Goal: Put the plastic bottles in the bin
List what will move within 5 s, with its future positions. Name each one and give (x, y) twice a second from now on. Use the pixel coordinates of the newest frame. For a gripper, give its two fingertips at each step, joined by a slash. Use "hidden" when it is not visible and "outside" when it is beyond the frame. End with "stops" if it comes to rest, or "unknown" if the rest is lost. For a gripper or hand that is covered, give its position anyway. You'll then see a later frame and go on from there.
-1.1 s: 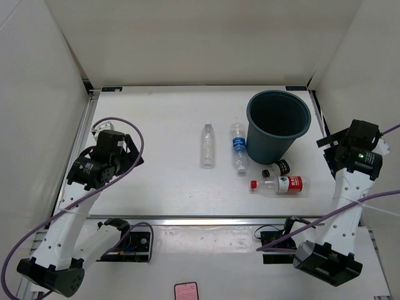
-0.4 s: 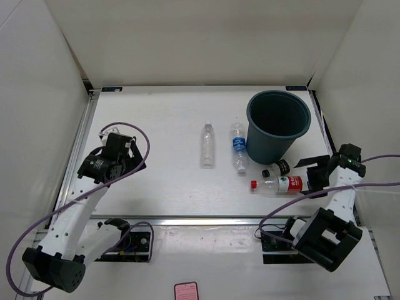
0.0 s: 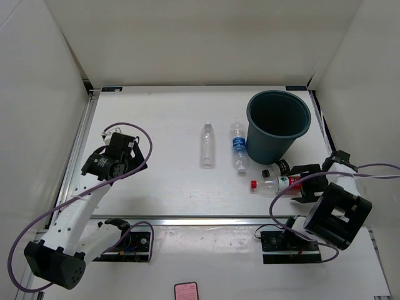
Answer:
red-label plastic bottle: (281, 185) (285, 186) (295, 135) (290, 118) (271, 134) (274, 134) (272, 133) stops
small black-label bottle: (277, 169) (277, 169) (277, 169) (277, 169) (277, 169) (277, 169) (277, 169) (289, 140) (303, 108) (280, 118) (268, 131)
robot's left gripper: (119, 174)/(141, 165) (118, 177)/(141, 168) (122, 176)/(144, 168) (121, 175)/(144, 167) (119, 174)/(142, 166) (120, 176)/(142, 168) (121, 177)/(143, 169) (123, 176)/(145, 169) (134, 170)/(156, 164) (170, 134)/(190, 128) (192, 145)/(211, 143)
robot's right gripper: (288, 176)/(292, 198) (290, 179)/(294, 191) (306, 124)/(311, 136) (309, 86)/(320, 107) (313, 143)/(317, 166) (291, 155)/(293, 176) (281, 157)/(286, 176) (285, 163)/(291, 177) (317, 86)/(327, 101) (293, 101)/(307, 121) (305, 105)/(318, 126)

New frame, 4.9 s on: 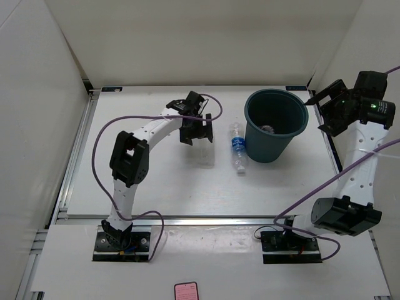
small black-label bottle: (267, 131) (271, 132) (271, 132) (271, 132) (271, 132) (272, 132) (276, 132) (276, 132) stops
clear unlabelled bottle: (208, 146) (204, 143) (228, 41) (269, 72) (287, 110) (278, 111) (274, 110) (274, 110) (276, 110) stops
blue-label plastic bottle: (238, 148) (238, 148) (238, 148) (238, 148) (238, 148) (238, 148) (238, 148) (236, 150) (231, 134) (239, 55) (256, 102)
robot's left gripper: (192, 144)/(211, 141) (202, 153)/(211, 151) (224, 61)/(238, 61) (255, 82)/(272, 84) (241, 81)/(261, 86) (208, 136)/(225, 135) (222, 139)/(237, 133) (231, 145)/(243, 138) (209, 141)/(215, 136) (233, 52)/(241, 54) (257, 94)/(273, 99)
robot's right gripper: (305, 104)/(318, 125) (303, 108)/(317, 129) (300, 116)/(314, 136) (306, 110)/(320, 132) (302, 117)/(315, 138) (301, 117)/(314, 139) (303, 121)/(317, 142) (305, 126)/(321, 147) (301, 135)/(316, 155) (299, 130)/(314, 151) (307, 122)/(323, 142)

